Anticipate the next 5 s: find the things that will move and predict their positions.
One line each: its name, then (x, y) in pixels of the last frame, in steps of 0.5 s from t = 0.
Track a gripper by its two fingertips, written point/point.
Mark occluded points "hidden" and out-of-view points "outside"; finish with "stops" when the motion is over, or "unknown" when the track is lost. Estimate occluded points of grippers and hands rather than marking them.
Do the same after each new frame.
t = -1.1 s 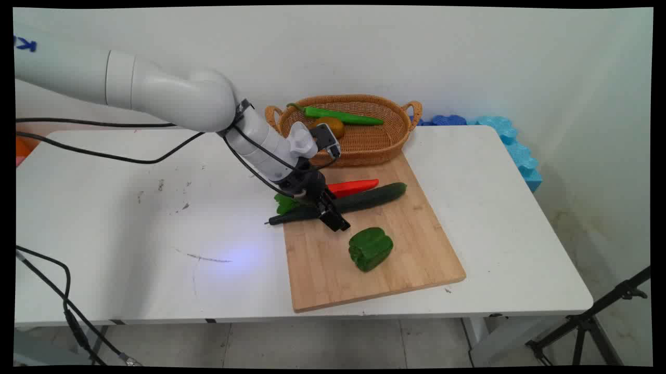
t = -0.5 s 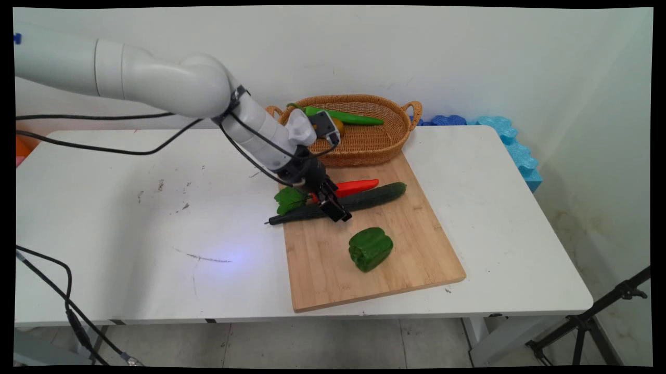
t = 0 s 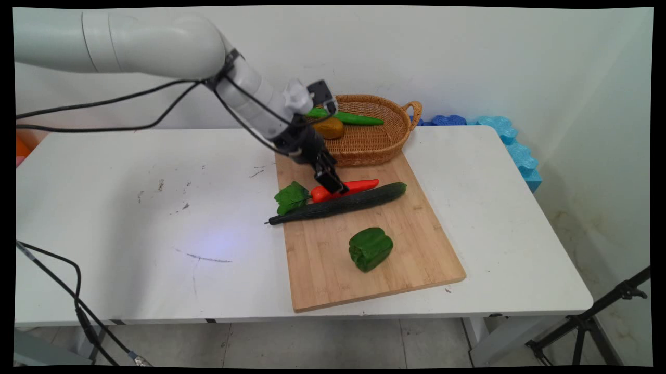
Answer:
robot gripper: (340, 193)/(331, 171) (332, 170)/(325, 150) (325, 147)/(318, 128) (323, 138)/(318, 120) (327, 139)/(322, 121) (331, 140)/(326, 122) (332, 142)/(327, 124) (332, 140)/(327, 124) (334, 131)/(328, 115) (334, 128)/(327, 113) (334, 145)/(325, 129)

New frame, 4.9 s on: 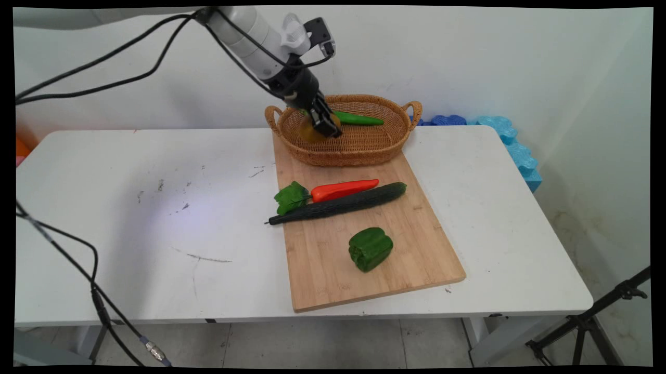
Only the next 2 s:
brown potato: (321, 129) (314, 160) (309, 198) (307, 229) (310, 246)
robot gripper: (335, 136)/(327, 121) (331, 169)/(322, 153) (327, 207)/(317, 189) (325, 238)/(315, 219) (326, 256)/(316, 236)

